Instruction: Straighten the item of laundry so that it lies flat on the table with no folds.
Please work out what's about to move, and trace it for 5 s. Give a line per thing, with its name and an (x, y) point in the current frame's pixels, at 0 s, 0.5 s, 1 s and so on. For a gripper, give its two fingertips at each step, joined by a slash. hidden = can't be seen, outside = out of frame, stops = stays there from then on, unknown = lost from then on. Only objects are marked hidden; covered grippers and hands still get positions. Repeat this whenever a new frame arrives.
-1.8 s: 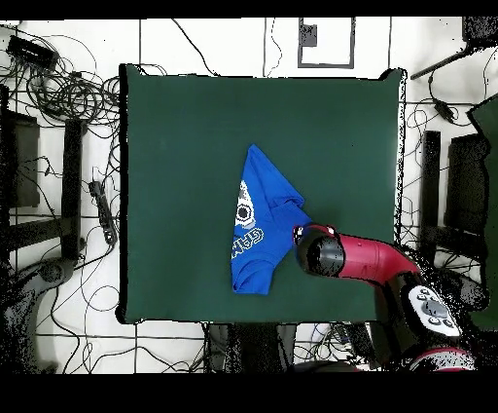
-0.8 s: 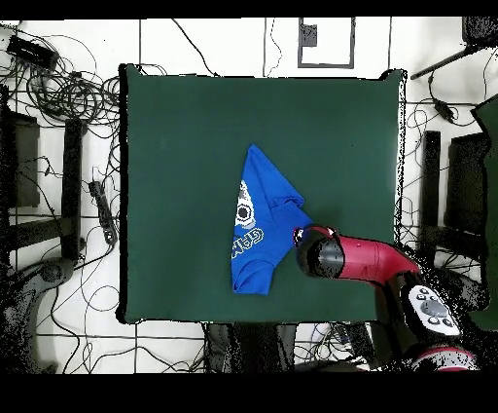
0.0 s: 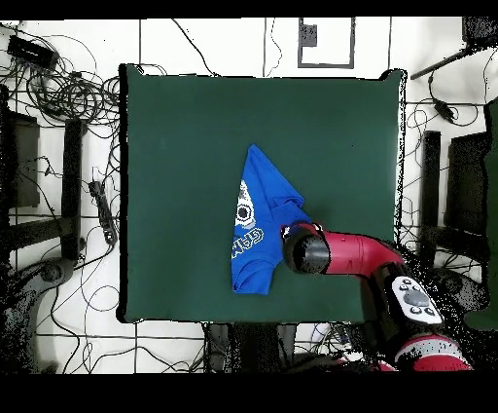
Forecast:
blue printed T-shirt: (266, 224) (266, 224) (267, 223) (267, 223) (267, 223) (267, 222) (265, 221) (262, 221) (259, 231) (255, 242) (252, 245)
gripper: (294, 227)/(309, 226) (291, 230)/(306, 229) (292, 230)/(304, 229) (296, 228)/(296, 228) (296, 229)/(296, 229) (300, 225)/(300, 225) (291, 222)/(291, 222) (263, 239)/(263, 239) (232, 266)/(232, 266) (213, 278)/(213, 278) (198, 278)/(198, 278)

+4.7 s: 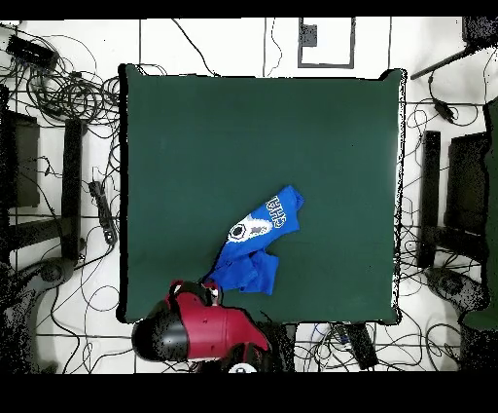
blue printed T-shirt: (254, 244) (251, 245) (250, 245) (249, 246) (243, 249) (238, 250) (233, 251) (227, 253) (220, 256) stops
gripper: (207, 279)/(207, 279) (196, 277)/(196, 277) (201, 275)/(201, 275) (199, 277)/(199, 277) (186, 277)/(186, 277) (176, 270)/(176, 270) (169, 269)/(169, 269) (162, 273)/(162, 273) (151, 273)/(151, 273) (141, 269)/(155, 276) (144, 266)/(157, 273)

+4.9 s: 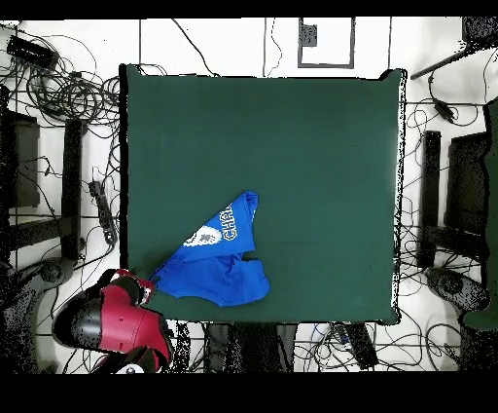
gripper: (143, 266)/(157, 274) (148, 256)/(161, 263) (170, 249)/(185, 258) (205, 257)/(220, 267) (254, 253)/(268, 264) (253, 246)/(268, 254) (232, 247)/(247, 253) (225, 254)/(240, 258) (225, 254)/(239, 258) (226, 247)/(241, 251) (229, 237)/(243, 241)

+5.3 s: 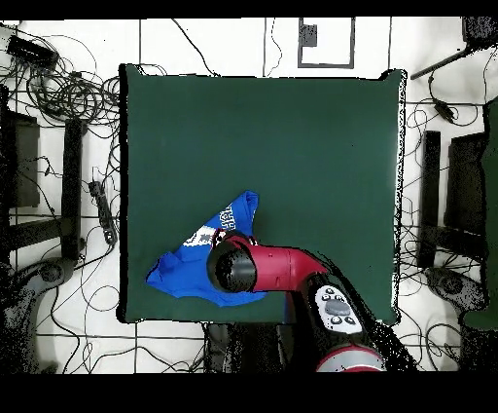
gripper: (230, 231)/(245, 235) (231, 225)/(246, 230) (231, 229)/(245, 233) (239, 236)/(253, 240) (250, 245)/(265, 249) (247, 246)/(261, 250) (240, 248)/(254, 251) (234, 255)/(248, 257) (237, 256)/(243, 257) (240, 257)/(240, 257) (238, 258)/(238, 258)

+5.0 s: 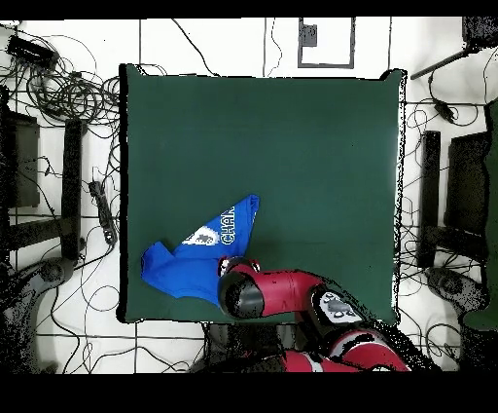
blue printed T-shirt: (210, 259) (209, 259) (207, 258) (205, 258) (204, 256) (203, 252) (202, 248) (201, 241) (200, 231) (198, 218) (198, 210)
gripper: (239, 258)/(239, 258) (233, 252)/(233, 252) (219, 238)/(219, 238) (208, 233)/(208, 233) (190, 220)/(190, 220) (180, 204)/(180, 204) (179, 192)/(179, 192) (183, 188)/(183, 188) (184, 175)/(184, 175) (178, 160)/(178, 160) (172, 151)/(188, 155)

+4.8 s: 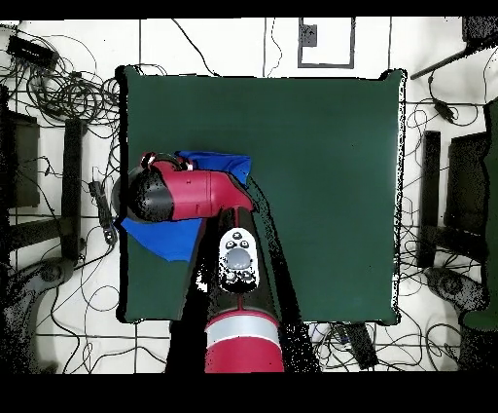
gripper: (178, 153)/(180, 154) (174, 150)/(190, 154) (177, 149)/(193, 153) (202, 141)/(219, 146) (219, 144)/(235, 149) (218, 145)/(234, 150) (222, 149)/(238, 154) (224, 161)/(238, 166) (220, 171)/(234, 175) (219, 174)/(233, 179) (219, 175)/(233, 180)

